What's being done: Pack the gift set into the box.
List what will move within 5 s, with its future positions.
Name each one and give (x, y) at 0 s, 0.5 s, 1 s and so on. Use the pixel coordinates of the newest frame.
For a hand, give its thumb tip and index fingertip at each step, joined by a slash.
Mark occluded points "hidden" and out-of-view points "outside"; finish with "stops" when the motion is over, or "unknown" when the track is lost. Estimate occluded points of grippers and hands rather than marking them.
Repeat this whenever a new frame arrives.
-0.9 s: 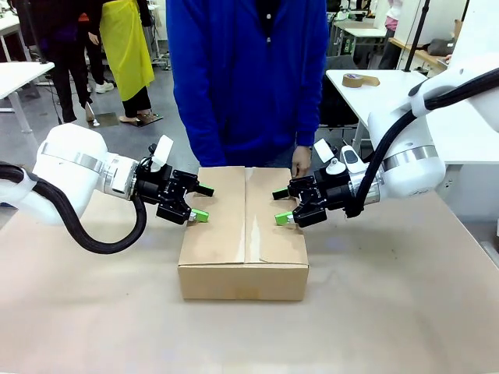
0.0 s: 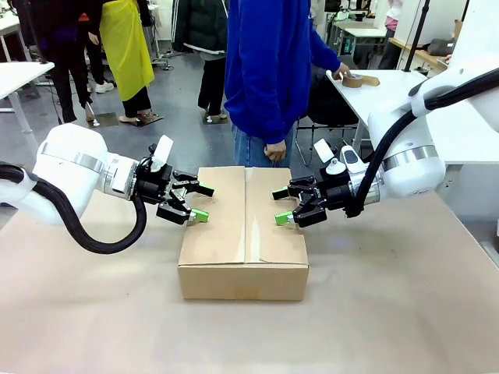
brown packing tape roll: (353, 80) (366, 79) (319, 107) (288, 125) (275, 127) (259, 137) (253, 147) stops
hand on the left: (283, 157)/(278, 161) (320, 125)/(316, 129) (299, 130)/(299, 134) (270, 119)/(276, 123) (252, 162)/(255, 168) (248, 258)/(243, 265) (246, 288)/(240, 294) (256, 290)/(245, 296) (265, 272)/(250, 296) (271, 246)/(253, 288) (274, 219)/(254, 266)
hand on the right: (338, 78)/(352, 76) (366, 75)/(375, 76) (311, 95)/(327, 106) (280, 106)/(292, 124) (271, 110)/(278, 132) (255, 129)/(265, 154) (248, 142)/(260, 165) (248, 144)/(260, 166) stops

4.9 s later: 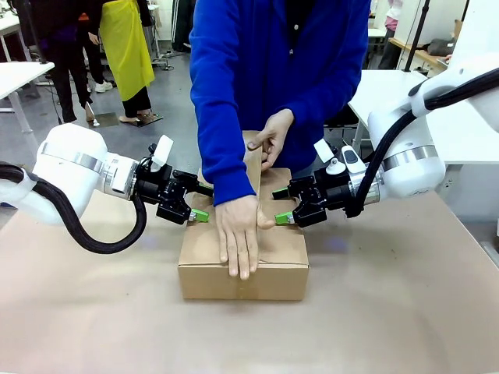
brown packing tape roll: (254, 150) (254, 150) (256, 145) (252, 145) (251, 156) (253, 165) hidden hidden (318, 154) (319, 171) (318, 173)
hand on the left: (274, 224)/(253, 272) (271, 201)/(256, 244) (270, 190)/(257, 229) (268, 191)/(257, 229) (267, 191)/(257, 229) (269, 182)/(256, 217) (268, 166)/(255, 197) (265, 163)/(255, 184) (260, 168)/(254, 178) (260, 153)/(257, 162) outside
hand on the right: (249, 146)/(262, 169) (249, 147)/(260, 170) (252, 143)/(263, 161) (248, 149)/(258, 155) (250, 159)/(257, 161) (254, 163)/(259, 165) (255, 162)/(260, 166) (278, 156)/(284, 164) (314, 146)/(324, 160) (310, 171)/(318, 177) (309, 173)/(316, 179)

